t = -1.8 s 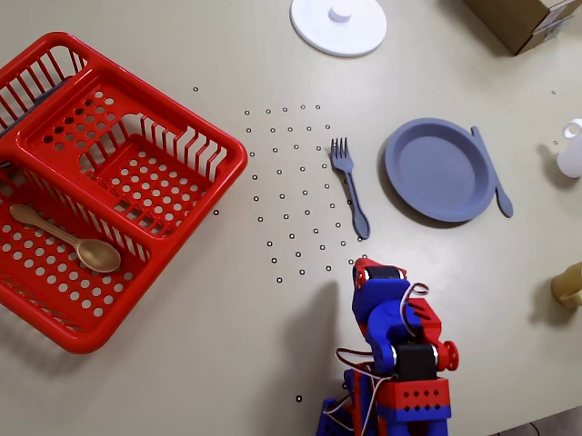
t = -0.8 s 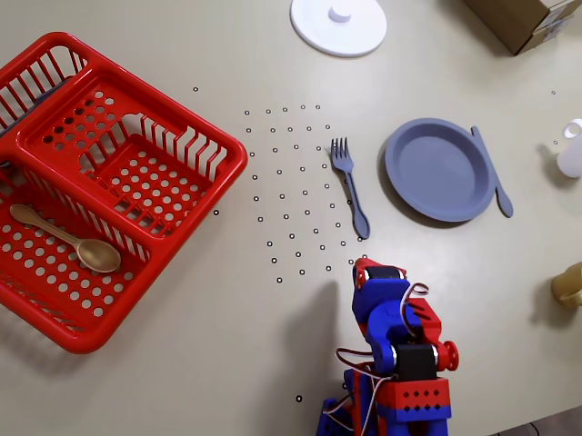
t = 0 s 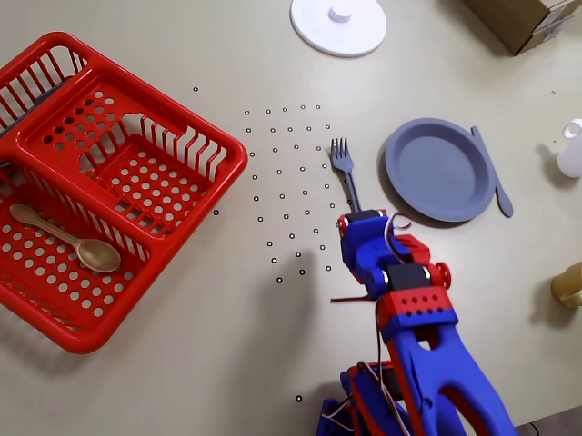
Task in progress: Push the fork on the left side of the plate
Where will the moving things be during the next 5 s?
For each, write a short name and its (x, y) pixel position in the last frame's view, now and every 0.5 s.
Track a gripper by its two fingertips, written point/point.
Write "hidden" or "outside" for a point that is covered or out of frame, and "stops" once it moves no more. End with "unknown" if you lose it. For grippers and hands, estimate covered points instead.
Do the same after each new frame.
grey-blue plastic fork: (350, 187) (350, 187) (350, 187) (350, 187) (353, 186) (358, 184) (367, 182) (367, 182) (369, 182) (373, 183) (377, 184)
red and blue gripper: (344, 233)/(350, 233) (331, 220)/(337, 220) (325, 202)/(331, 202) (339, 194)/(346, 193) (345, 193)/(351, 192) (353, 192)/(358, 191) (358, 188)/(364, 187) (350, 182)/(356, 181) (352, 176)/(359, 175) (358, 174)/(364, 173) (364, 172)/(370, 171)

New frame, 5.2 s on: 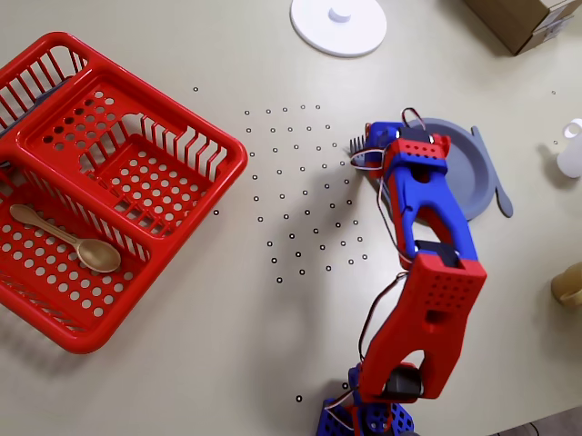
red and blue gripper: (366, 172)/(372, 171) (359, 167)/(366, 166) (356, 170)/(363, 169) (360, 170)/(366, 169) (363, 170)/(370, 169) (359, 181)/(365, 181) (349, 200)/(355, 202) (339, 219)/(344, 222) (335, 238)/(340, 243) (333, 258)/(339, 262) (333, 263)/(338, 266)

